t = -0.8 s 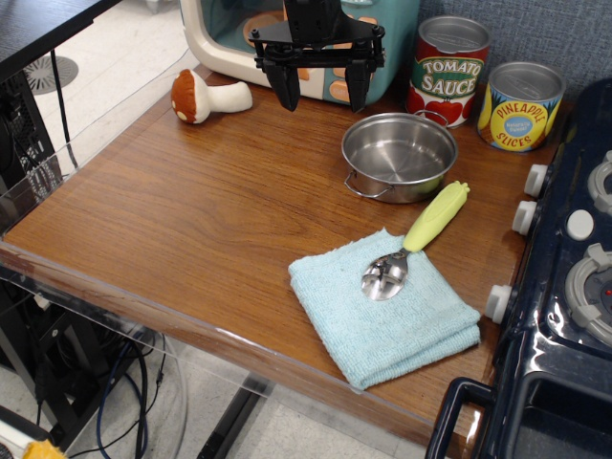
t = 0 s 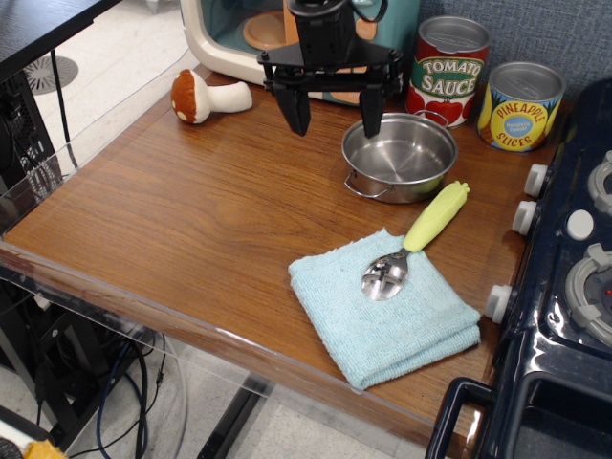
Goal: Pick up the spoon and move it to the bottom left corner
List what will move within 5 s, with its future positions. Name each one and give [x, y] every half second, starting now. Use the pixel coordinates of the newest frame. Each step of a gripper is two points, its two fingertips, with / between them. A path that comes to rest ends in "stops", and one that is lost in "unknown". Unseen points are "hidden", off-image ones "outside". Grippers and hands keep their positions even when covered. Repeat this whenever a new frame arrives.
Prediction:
spoon with green handle: [416, 241] [416, 241] [416, 241] [416, 241] [418, 242] [427, 246] [447, 247] [393, 199] [263, 147] [179, 137] [127, 169]
light blue folded towel: [382, 308] [382, 308] [382, 308] [382, 308] [384, 309] [393, 313] [395, 317] stops
black robot gripper: [300, 135]/[371, 137] [355, 171]/[430, 183] [376, 202]/[449, 219] [388, 220]/[459, 240] [406, 229]/[458, 246] [423, 232]/[458, 244] [445, 229]/[482, 242] [392, 179]/[430, 187] [258, 131]/[294, 134] [174, 123]/[210, 125] [128, 160]/[159, 166]

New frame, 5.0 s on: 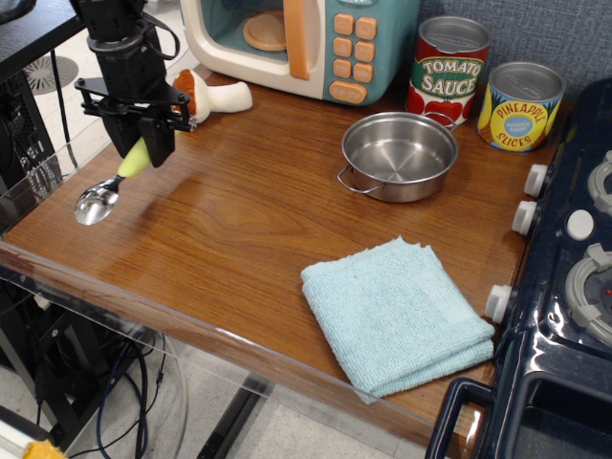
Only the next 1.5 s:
spoon with green handle: [127, 169] [127, 182] stops
black robot gripper: [128, 160]/[159, 166] [126, 172]/[155, 182] [121, 174]/[165, 187] [110, 141]/[168, 155]

